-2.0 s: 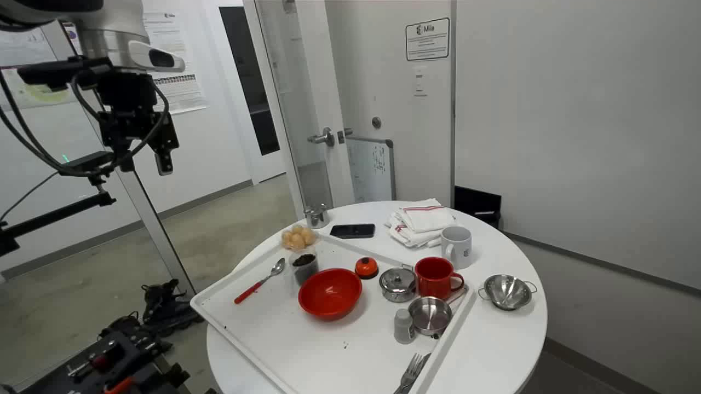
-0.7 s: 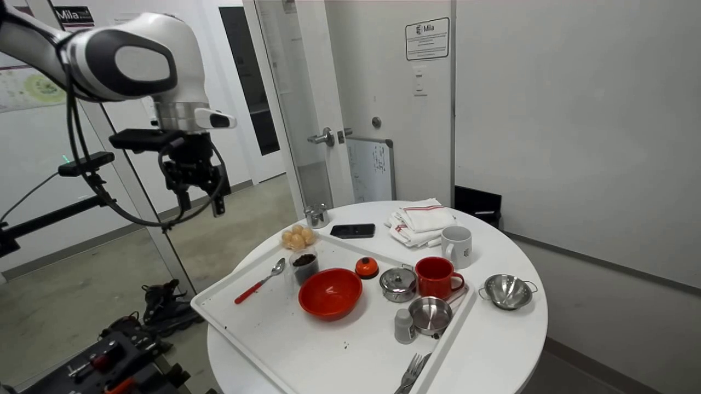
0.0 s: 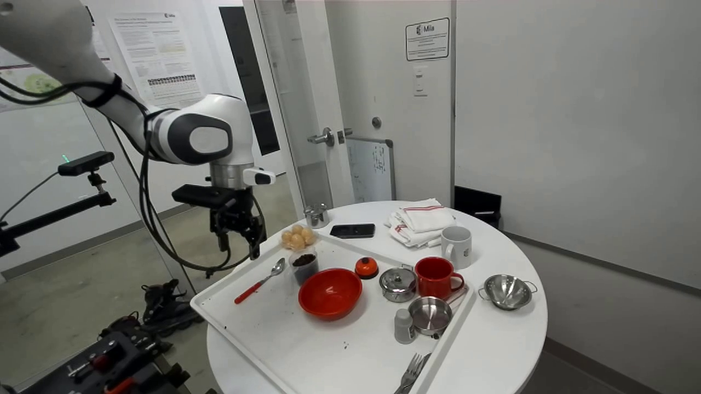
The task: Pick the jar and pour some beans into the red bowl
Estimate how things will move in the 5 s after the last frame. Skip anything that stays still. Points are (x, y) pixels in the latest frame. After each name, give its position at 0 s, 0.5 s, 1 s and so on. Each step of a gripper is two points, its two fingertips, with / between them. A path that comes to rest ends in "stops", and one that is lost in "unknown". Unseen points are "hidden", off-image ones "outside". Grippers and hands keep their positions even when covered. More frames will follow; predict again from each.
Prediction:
clear plastic jar of dark beans: (305, 267) (305, 267) (305, 267) (305, 267) (305, 267) (301, 266) (292, 262) (281, 253) (283, 244) (280, 240) (272, 245)
gripper: (255, 259)/(228, 252) (276, 274)/(250, 266) (291, 274)/(267, 266) (298, 278)/(274, 270) (295, 280)/(281, 276) (293, 279)/(287, 277) (284, 277)/(277, 275) (263, 260)/(257, 257) (259, 245)/(256, 241) (253, 239)/(253, 234) (242, 239)/(244, 232)

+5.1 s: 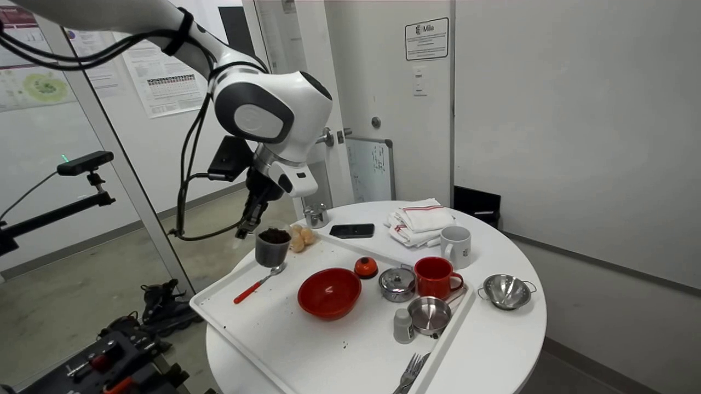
clear plastic jar of dark beans: (271, 246) (270, 247) (282, 252) (294, 252) (299, 255) (296, 256) (294, 253) (294, 251) (303, 255) (296, 244) (283, 248)
gripper: (241, 240)/(243, 233) (240, 241)/(242, 233) (253, 244)/(257, 237) (269, 240)/(274, 234) (279, 240)/(285, 234) (275, 239)/(281, 234) (274, 233)/(280, 228) (278, 232)/(284, 226) (285, 238)/(289, 233) (274, 228)/(277, 223) (253, 237)/(255, 232)

